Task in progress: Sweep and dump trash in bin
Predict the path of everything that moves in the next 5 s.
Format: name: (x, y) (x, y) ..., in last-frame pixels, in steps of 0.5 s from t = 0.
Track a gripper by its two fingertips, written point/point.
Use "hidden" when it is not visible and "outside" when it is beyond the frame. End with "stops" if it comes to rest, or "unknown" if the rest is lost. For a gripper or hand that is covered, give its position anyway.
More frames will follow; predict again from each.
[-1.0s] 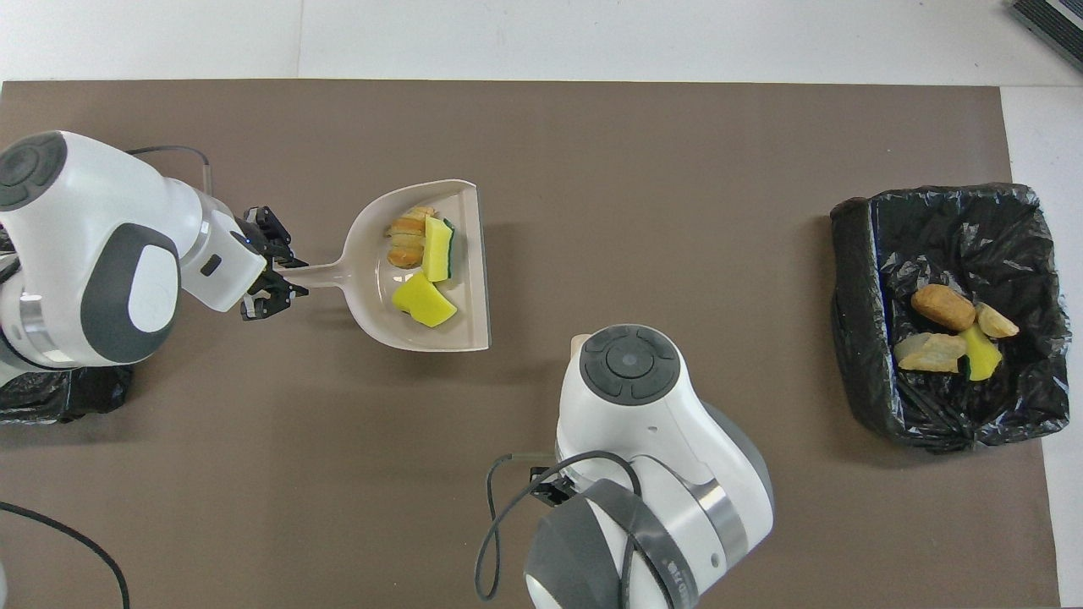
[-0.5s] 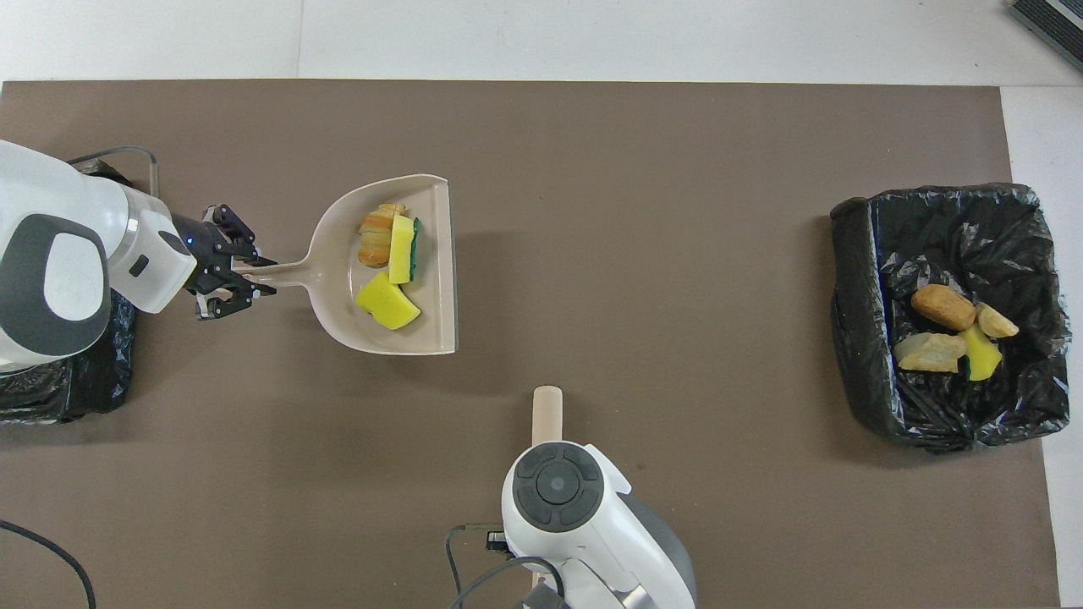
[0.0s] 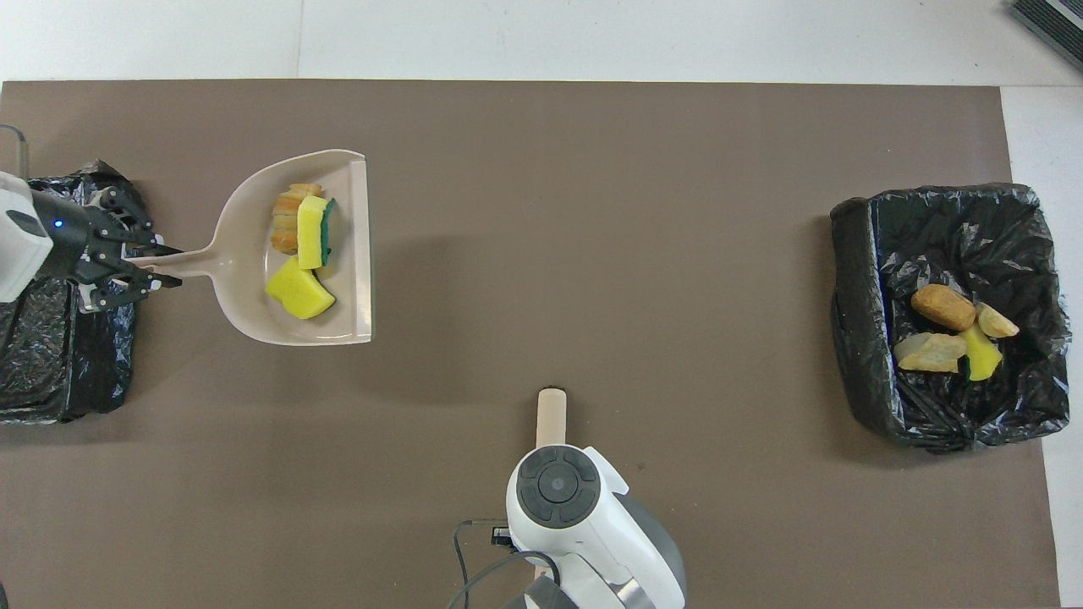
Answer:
beige dustpan: (286, 250) (134, 282) (8, 310) (3, 310) hidden hidden hidden (87, 244) (218, 229) (351, 216) (464, 226)
yellow and green sponge: (315, 232) (158, 264) (13, 294) (2, 283) hidden hidden hidden hidden hidden hidden hidden
yellow sponge piece: (300, 289) (144, 325) (5, 360) hidden (16, 293) (14, 299) (14, 299) hidden (14, 299) stops
golden bread piece: (293, 218) (143, 242) (5, 261) hidden (15, 256) (12, 259) (12, 259) hidden hidden (12, 259) (12, 259)
robot's left gripper: (174, 278)/(175, 255) outside outside outside outside outside outside outside (113, 298)/(97, 280) (312, 301)/(290, 294) (457, 303)/(436, 300)
robot's right gripper: (558, 547)/(541, 546) (559, 555)/(541, 555) (579, 540)/(530, 540) (659, 433)/(585, 425) (805, 315)/(726, 313) (962, 283)/(873, 279) (969, 282)/(880, 279) (979, 282)/(890, 278) stops

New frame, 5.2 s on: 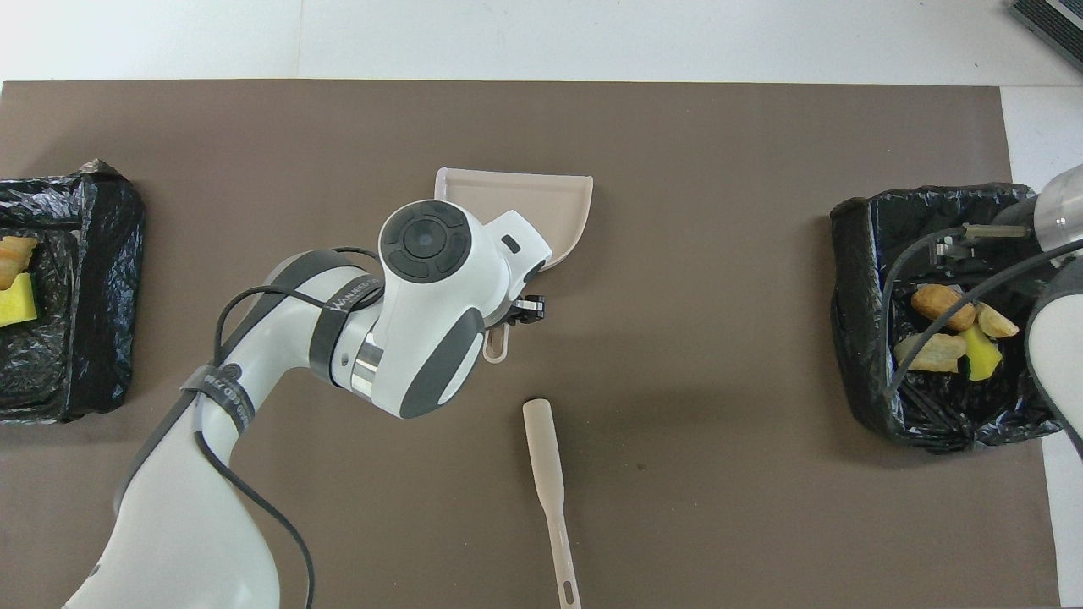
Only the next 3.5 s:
beige dustpan: (513, 235) (524, 240) (533, 244) stops
robot's left gripper: (509, 315)/(488, 313) (543, 302)/(503, 305) (477, 257)/(410, 266) (343, 221)/(272, 219) (192, 241)/(110, 230) (132, 280)/(42, 266) (141, 305)/(52, 294) (148, 299)/(58, 290)

